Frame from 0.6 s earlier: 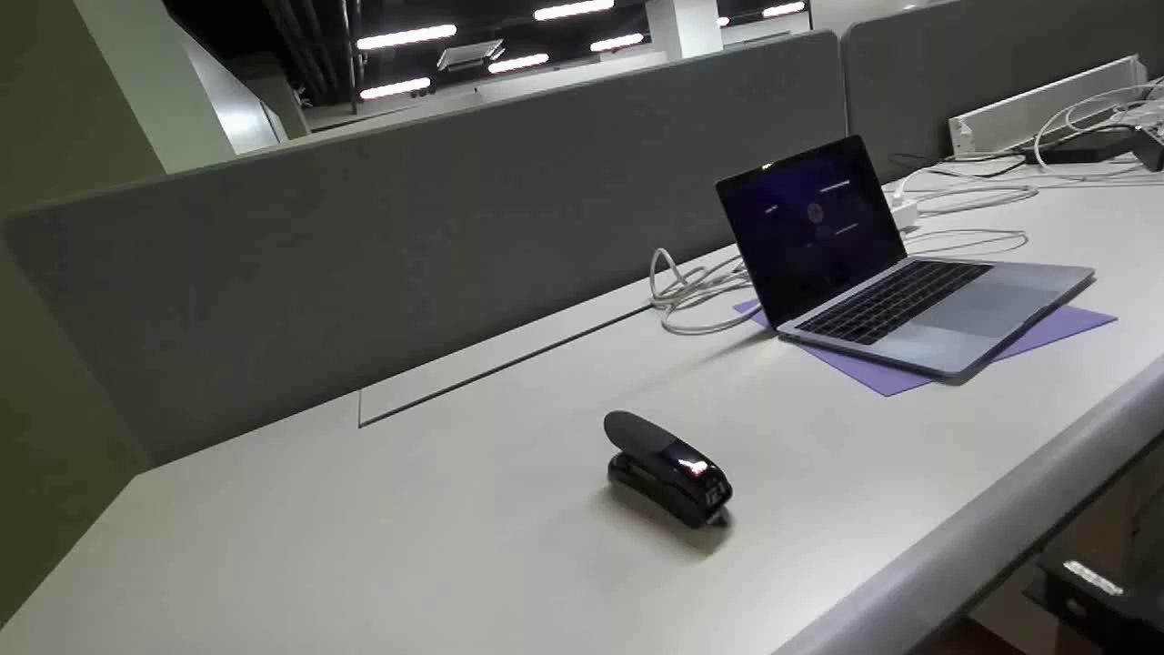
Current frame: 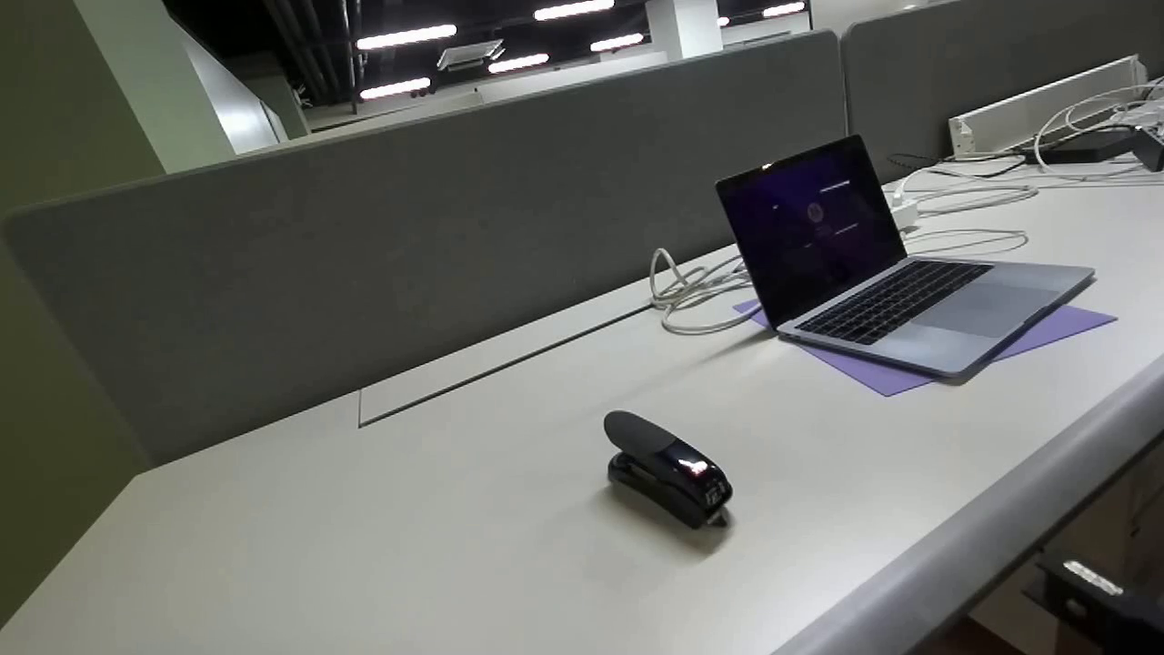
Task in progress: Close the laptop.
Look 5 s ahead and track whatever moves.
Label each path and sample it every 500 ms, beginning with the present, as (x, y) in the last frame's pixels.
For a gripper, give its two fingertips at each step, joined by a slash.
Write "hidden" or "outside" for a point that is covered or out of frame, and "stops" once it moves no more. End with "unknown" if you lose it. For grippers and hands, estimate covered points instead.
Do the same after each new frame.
black two-finger gripper: outside outside outside outside outside outside (793, 56)/(831, 47) (797, 59)/(835, 49) (804, 78)/(842, 67) (790, 101)/(826, 89) (775, 124)/(811, 110)

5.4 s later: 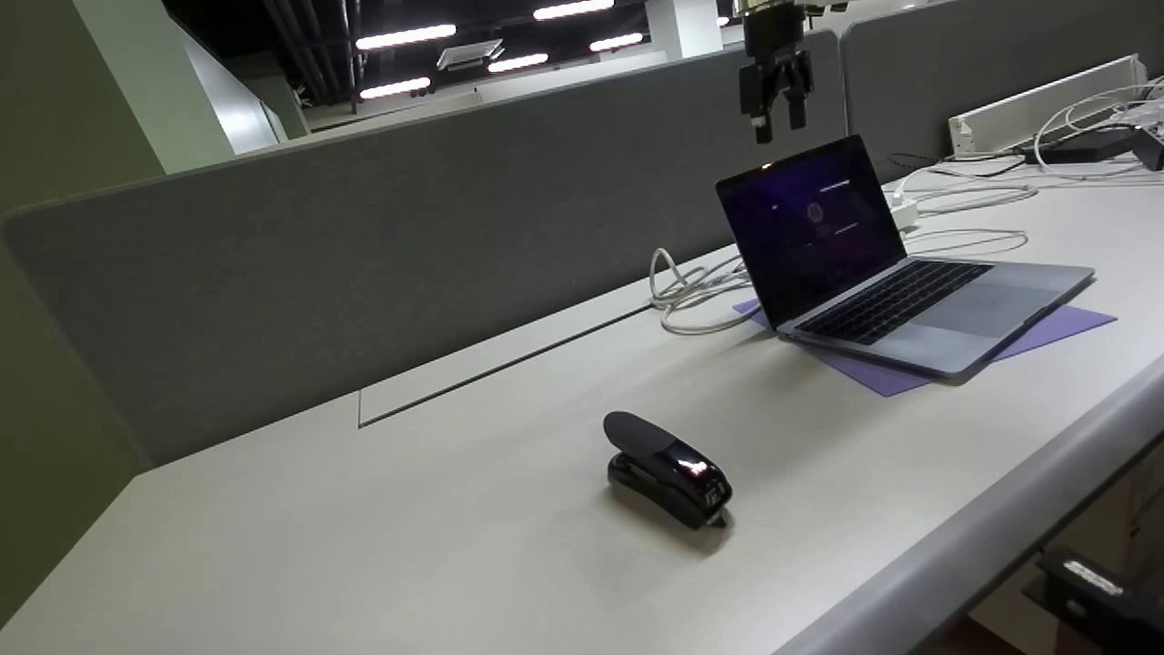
silver-gray laptop: (880, 269) (880, 269) (880, 268) (882, 267) (889, 266) (901, 266) (912, 270) (921, 278) (931, 287) stops
black two-finger gripper: (764, 142)/(798, 127) (768, 155)/(803, 139) (771, 168)/(808, 152) (771, 175)/(811, 158) (784, 167)/(831, 147) (837, 159)/(891, 135) (867, 189)/(931, 158) (899, 216)/(959, 184) (930, 242)/(984, 210) (923, 253)/(975, 220) (920, 278)/(966, 246)

